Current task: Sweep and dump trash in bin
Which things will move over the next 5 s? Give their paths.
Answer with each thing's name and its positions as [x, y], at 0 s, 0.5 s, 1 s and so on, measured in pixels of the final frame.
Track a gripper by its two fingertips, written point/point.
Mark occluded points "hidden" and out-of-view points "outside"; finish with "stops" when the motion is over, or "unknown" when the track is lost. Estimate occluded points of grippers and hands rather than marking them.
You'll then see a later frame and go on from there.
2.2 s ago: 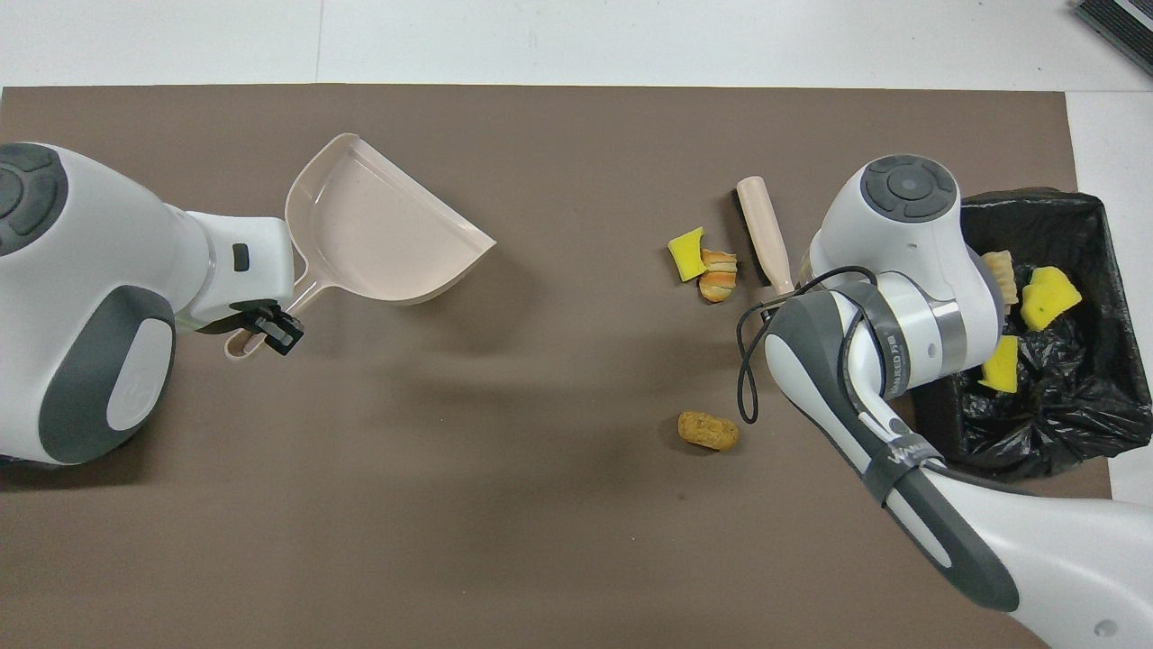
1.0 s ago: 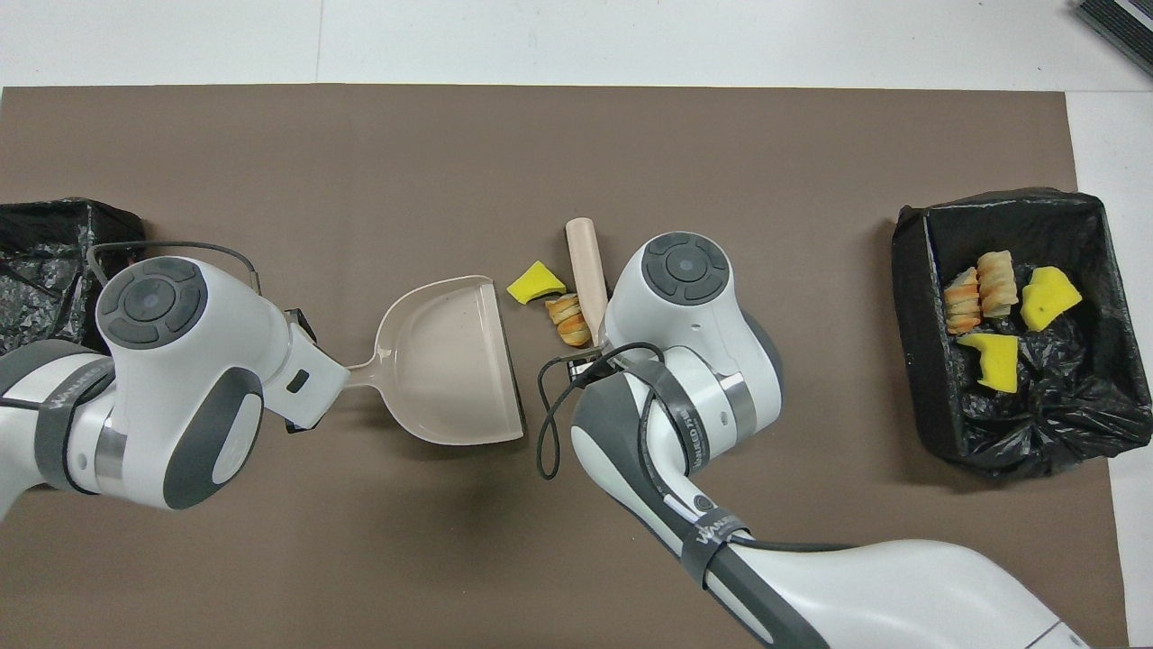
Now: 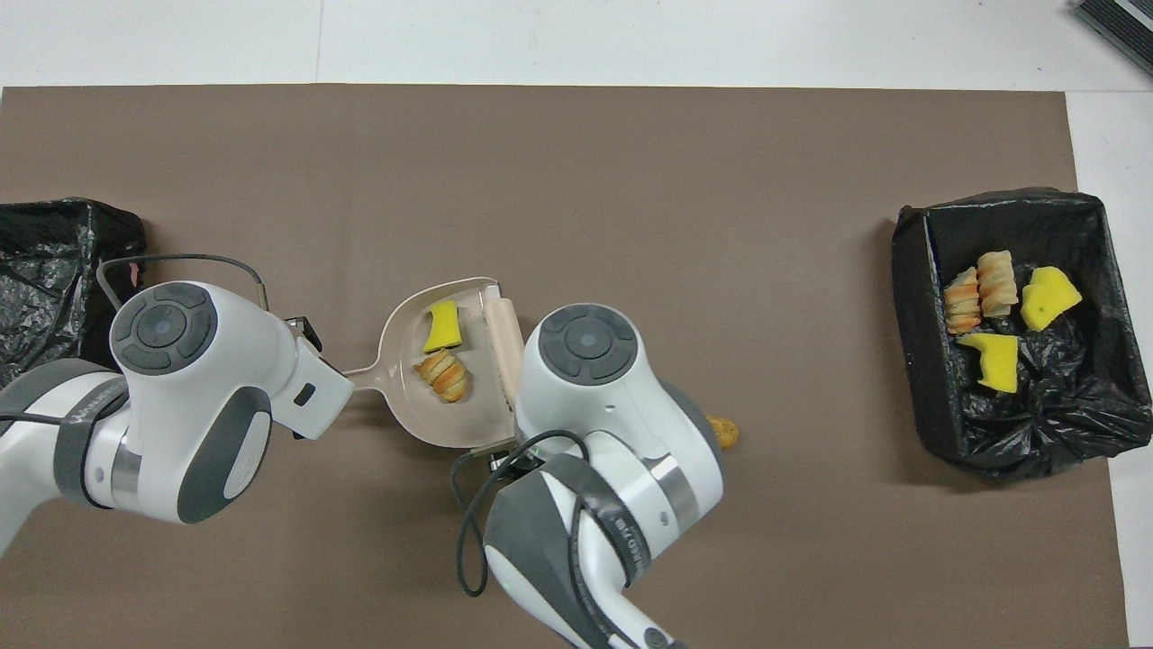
beige dustpan: [441, 364] [429, 353] [432, 368] [438, 382] [438, 382] [438, 382] [441, 384] [448, 387] [451, 392] [450, 395] [435, 392]
beige hand brush: [517, 395] [670, 429] [769, 438] [775, 437] [722, 410] [718, 403] [791, 432] [749, 446] [646, 447] [559, 453] [511, 444]
yellow sponge piece: [441, 326] [429, 316] [436, 326] [445, 339] [445, 339] [445, 339] [448, 340] [455, 344] [460, 350] [459, 354] [442, 351]
striped toy croissant: [443, 375] [431, 364] [432, 377] [441, 389] [441, 389] [441, 389] [445, 391] [452, 395] [455, 399] [454, 404] [431, 399]
brown toy nugget: [708, 431] hidden [735, 429] [739, 431] hidden hidden [724, 419] [694, 420] [606, 420] [532, 421] [471, 435]
robot's right gripper: [561, 469]/[542, 474] [692, 504]/[672, 507] [788, 514]/[768, 514] [786, 508]/[766, 505] [670, 480]/[652, 473] [717, 487]/[696, 480] [786, 527]/[764, 522] [760, 525]/[740, 523] [644, 523]/[625, 523] [539, 534]/[520, 535] [502, 514]/[482, 513]

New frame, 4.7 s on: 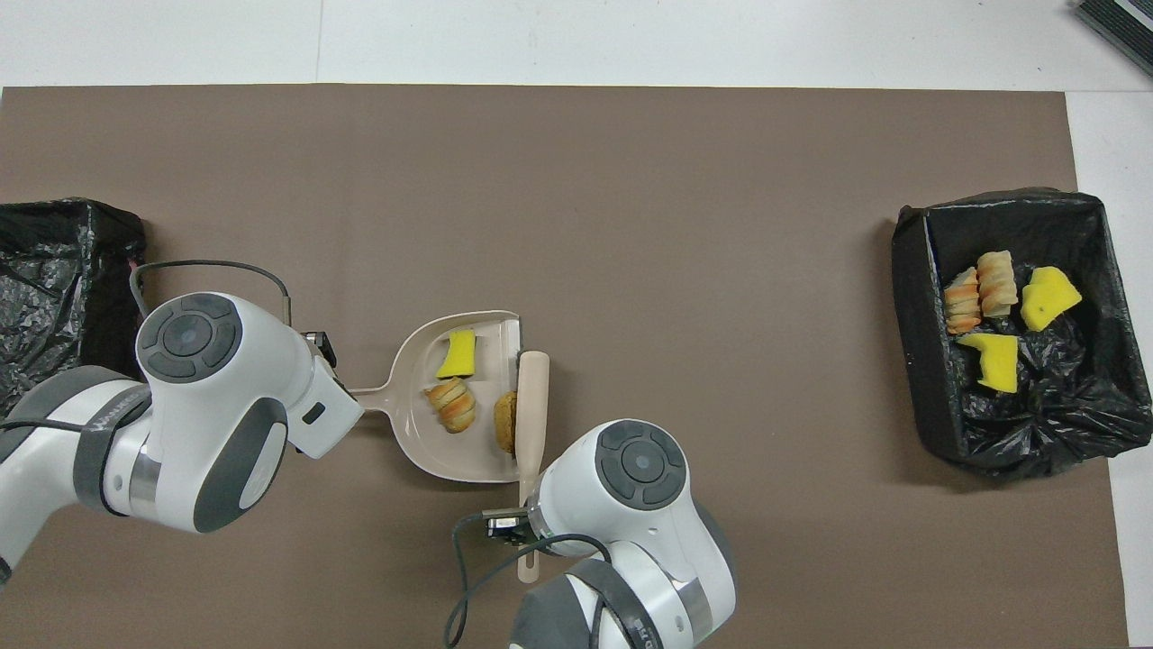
beige dustpan: [449, 397] [427, 389] [350, 364] [160, 328] [57, 310] [16, 333] [9, 353] hidden hidden hidden [35, 251]
beige hand brush: [530, 456] [499, 436] [494, 445] [495, 489] [516, 543] [516, 551] [521, 543] stops
yellow sponge piece: [458, 355] [433, 348] [356, 323] [158, 284] [52, 267] hidden hidden hidden hidden hidden hidden
striped toy croissant: [452, 406] [418, 395] [346, 374] [156, 343] [59, 324] hidden hidden [5, 321] [16, 318] hidden hidden
brown toy nugget: [508, 422] [449, 443] [383, 420] [198, 388] [73, 359] hidden hidden [35, 373] stops
robot's left gripper: [327, 409]/[327, 386] [297, 402]/[295, 380] [165, 407]/[163, 383] outside outside outside outside outside outside outside outside
robot's right gripper: [515, 524]/[495, 524] [500, 513]/[481, 512] [502, 507]/[481, 508] [499, 587]/[478, 587] [523, 640]/[502, 640] [528, 630]/[508, 630] [529, 614]/[503, 614] [572, 533]/[513, 522] [762, 485]/[681, 460] [911, 418]/[818, 392] [1004, 342]/[905, 318]

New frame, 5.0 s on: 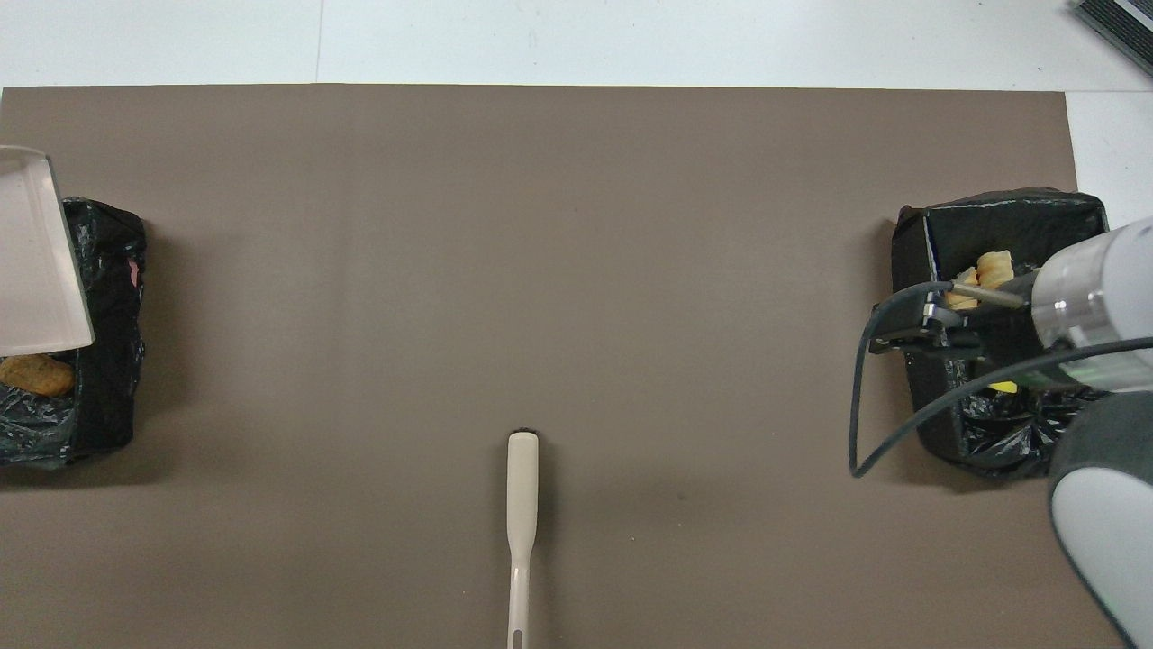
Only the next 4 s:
beige dustpan: [29, 256] [188, 221] [347, 225] [435, 239] [492, 261] stops
robot's left gripper: outside [64, 306]/[41, 287] [374, 334]/[348, 327] [494, 343]/[471, 342] [503, 347]/[481, 348] [515, 340]/[460, 344] [368, 307]/[291, 312] [178, 303]/[85, 306] [103, 323]/outside
robot's right gripper: [1002, 345]/[902, 320] [1043, 307]/[939, 292] [1043, 306]/[938, 292] [1047, 304]/[942, 290] [1054, 302]/[948, 287] [1060, 302]/[955, 286] [1066, 302]/[961, 285] [1081, 302]/[976, 283] [1081, 302]/[975, 283]

